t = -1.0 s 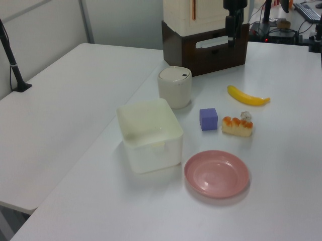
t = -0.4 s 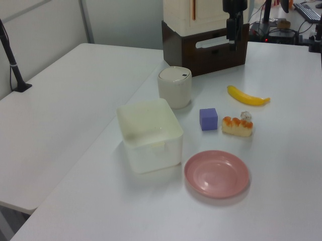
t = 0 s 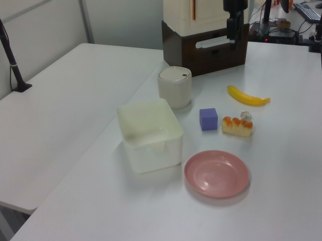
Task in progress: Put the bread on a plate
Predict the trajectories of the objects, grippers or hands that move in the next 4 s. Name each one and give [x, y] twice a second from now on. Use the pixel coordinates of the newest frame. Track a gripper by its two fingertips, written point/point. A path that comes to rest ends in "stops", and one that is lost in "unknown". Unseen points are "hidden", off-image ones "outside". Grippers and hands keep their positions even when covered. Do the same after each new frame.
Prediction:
bread loaf with orange top: [237, 127] [237, 127] [237, 127] [237, 127] [237, 127] [222, 117] [226, 145] [222, 163] [221, 167]
gripper: [238, 41]/[233, 50] [237, 45]/[232, 55] [231, 69]/[229, 80] [233, 107]/[234, 122] [237, 121]/[238, 133] [224, 114]/[223, 119] [225, 138]/[225, 148] [220, 150]/[216, 172] [224, 108]/[218, 126]

